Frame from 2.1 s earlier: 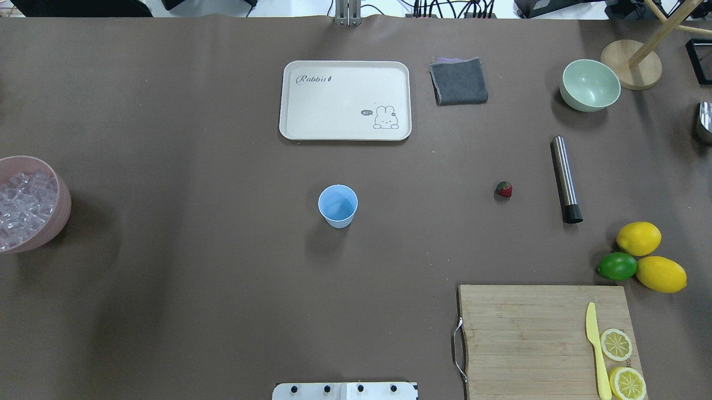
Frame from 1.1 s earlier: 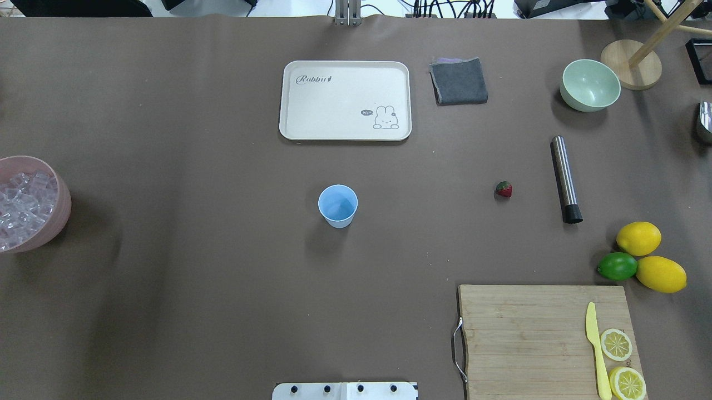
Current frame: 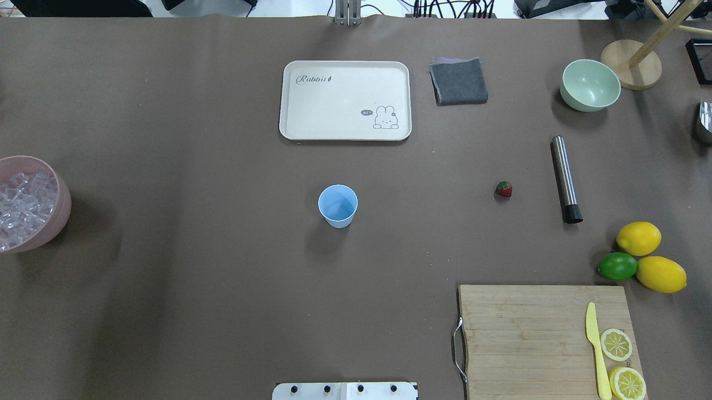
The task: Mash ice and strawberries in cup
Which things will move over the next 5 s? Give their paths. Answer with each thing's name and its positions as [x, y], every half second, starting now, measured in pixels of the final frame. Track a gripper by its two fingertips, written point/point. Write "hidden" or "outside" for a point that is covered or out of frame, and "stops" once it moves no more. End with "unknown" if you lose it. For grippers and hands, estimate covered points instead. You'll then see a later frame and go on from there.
robot's left gripper: outside outside outside outside/[6, 220] outside/[19, 236] outside/[21, 237] outside/[24, 236] outside/[29, 232] [2, 234]/[32, 230] [2, 238]/[23, 235] [4, 238]/[25, 234]

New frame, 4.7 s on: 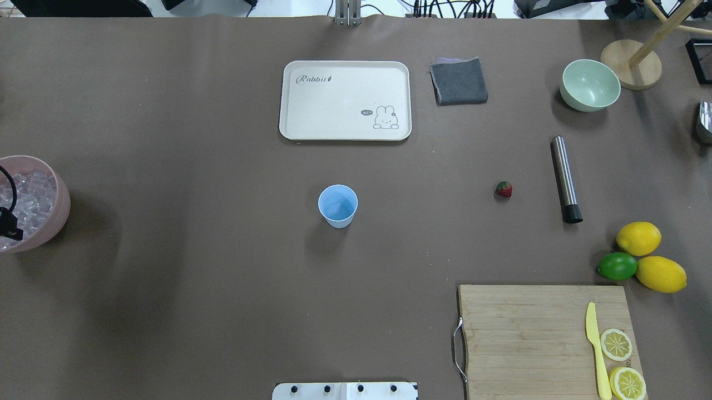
clear ice cube: [13, 238] [13, 239] [15, 238] [34, 210] [54, 182] [79, 156] [189, 167] [287, 177] [305, 186] [322, 196] [338, 205]
robot's left gripper: [2, 239]/[23, 235] [6, 237]/[27, 234] [12, 238]/[30, 236] [19, 237]/[30, 235] [36, 205]/[47, 204] [75, 150]/[86, 148] [195, 145]/[206, 142] [287, 174]/[298, 171] [316, 192]/[327, 190] [326, 197]/[337, 196] [325, 195]/[345, 192]

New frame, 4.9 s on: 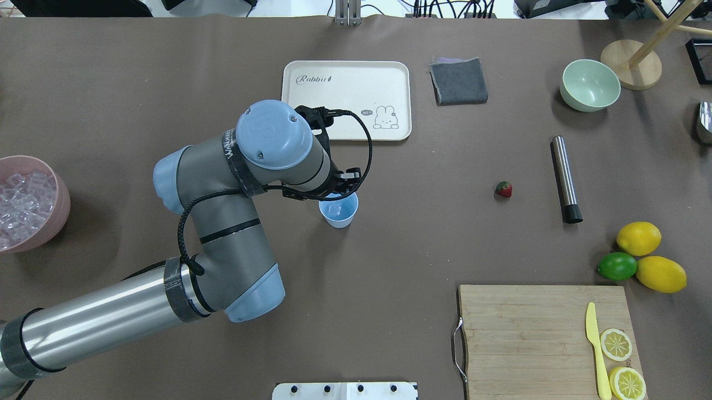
robot's left gripper: [327, 195]/[343, 192] [293, 182]/[336, 175] [178, 165]/[221, 170] [33, 165]/[71, 186] outside outside outside outside outside outside outside

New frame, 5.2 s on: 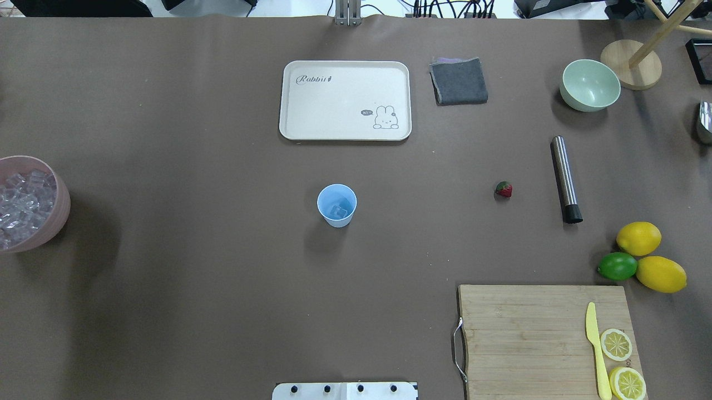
clear ice cube: hidden hidden hidden [49, 166] [126, 161] [235, 164] [311, 182] [334, 193] [337, 200] [334, 208] [333, 211]
robot's left gripper: outside outside outside [21, 170]/[29, 176] [119, 157]/[127, 160] [229, 163]/[239, 164] [313, 183]/[324, 184] [326, 186]/[338, 188] [319, 190]/[351, 194] [282, 172]/[327, 179] [150, 149]/[192, 164]

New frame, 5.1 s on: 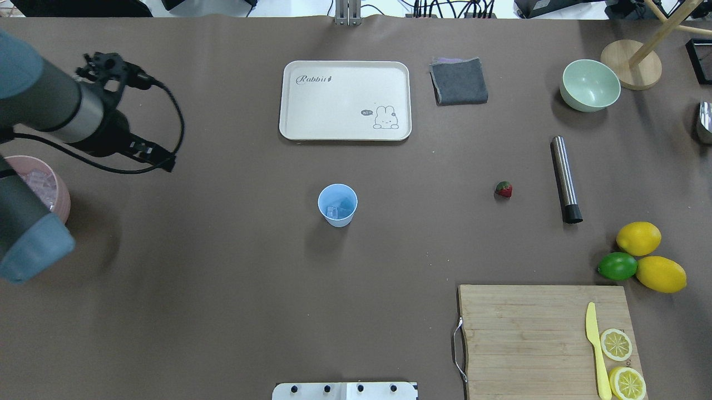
clear ice cube: hidden [2, 242] [2, 242] [2, 242] [2, 242] [2, 242] [2, 242] [2, 242] [2, 242] [1, 242] [3, 225]
robot's left gripper: [128, 151]/[169, 167] [25, 192]/[65, 203] outside/[15, 226] outside/[11, 225] outside/[12, 232] outside/[18, 240] outside/[18, 245] outside/[14, 246] outside/[13, 245] outside/[8, 242] outside/[9, 225]

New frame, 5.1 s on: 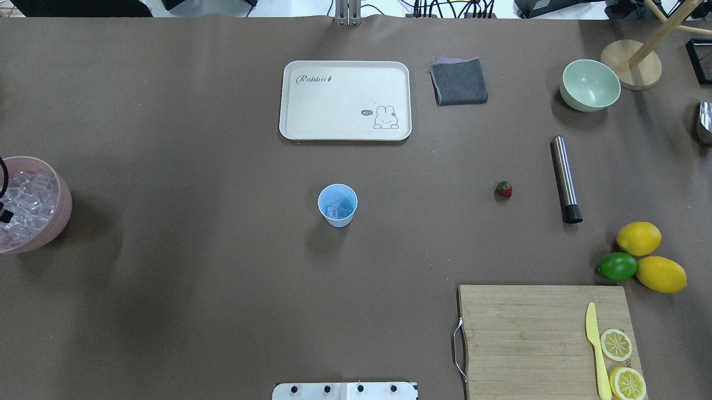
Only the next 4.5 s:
clear ice cube: [3, 221] [75, 152] [187, 151] [288, 162] [323, 186] [338, 200] [343, 206] stops
robot's left gripper: [1, 213]/[13, 216] [69, 147]/[82, 148] [191, 151]/[204, 151] [285, 161]/[299, 161] [320, 186]/[334, 186] [332, 194]/[349, 193] [309, 175]/[352, 172] [226, 165]/[270, 169] [183, 166]/[227, 174] [181, 166]/[225, 174]
robot's right gripper: outside outside outside outside outside outside outside [616, 143]/[659, 139] [530, 170]/[570, 161] [497, 192]/[532, 183]

